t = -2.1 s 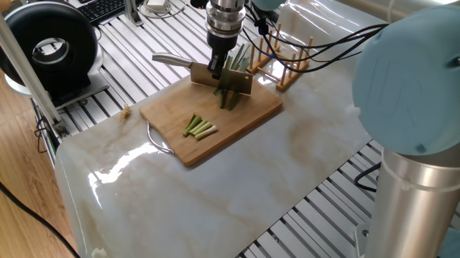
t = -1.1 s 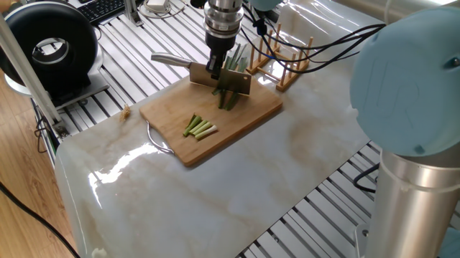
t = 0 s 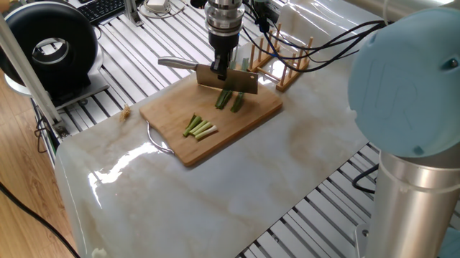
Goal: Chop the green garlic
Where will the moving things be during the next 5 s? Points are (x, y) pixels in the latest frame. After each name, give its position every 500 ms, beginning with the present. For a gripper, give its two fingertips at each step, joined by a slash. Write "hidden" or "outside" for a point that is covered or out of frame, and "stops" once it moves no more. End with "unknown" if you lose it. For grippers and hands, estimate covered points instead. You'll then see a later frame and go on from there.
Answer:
steel cleaver: (217, 75) (215, 76) (216, 75) (216, 73) (219, 71) (225, 70) (229, 70) (229, 71) (227, 73) stops
gripper: (222, 78)/(222, 78) (220, 79)/(220, 79) (222, 78)/(222, 78) (220, 78)/(220, 77) (223, 75)/(223, 75) (230, 73)/(231, 73) (234, 73)/(234, 73) (234, 75)/(234, 74) (232, 76)/(232, 76) stops

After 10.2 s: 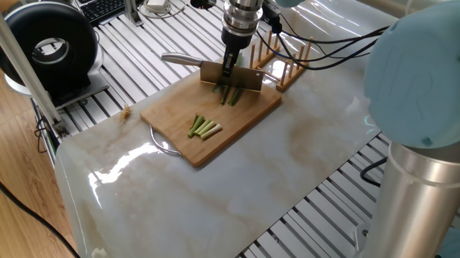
gripper: (225, 78)/(226, 78) (226, 80)/(226, 80) (227, 81)/(227, 80) (226, 81)/(226, 81) (224, 82)/(224, 82) (227, 81)/(227, 80) (230, 81)/(230, 81) (235, 80)/(235, 80) (231, 81)/(231, 81) (234, 79)/(234, 79) (226, 82)/(227, 82)

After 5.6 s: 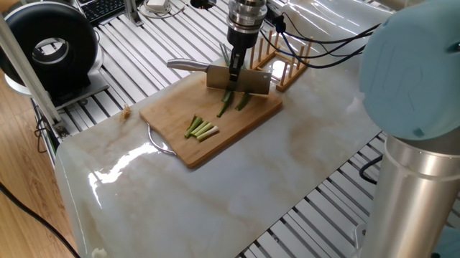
steel cleaver: (228, 76) (228, 76) (227, 75) (226, 75) (224, 75) (222, 75) (222, 75) (222, 74) (219, 74) (215, 75) (214, 75)
gripper: (233, 79)/(233, 79) (232, 80)/(232, 80) (231, 79)/(231, 79) (230, 80)/(230, 80) (231, 78)/(231, 78) (226, 80)/(227, 79) (225, 80)/(225, 80) (227, 78)/(227, 78) (223, 78)/(223, 78) (220, 79)/(220, 78) (218, 78)/(218, 78)

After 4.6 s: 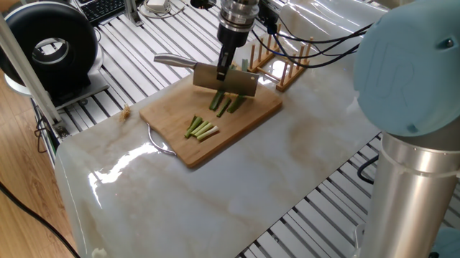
steel cleaver: (215, 75) (214, 75) (215, 74) (215, 74) (216, 74) (220, 75) (223, 76) (225, 76) (223, 74) stops
gripper: (220, 78)/(220, 78) (218, 79)/(218, 79) (219, 78)/(219, 77) (220, 79)/(220, 79) (224, 79)/(224, 78) (229, 80)/(229, 79) (231, 79)/(231, 79) (229, 80)/(229, 80) (226, 80)/(226, 80) stops

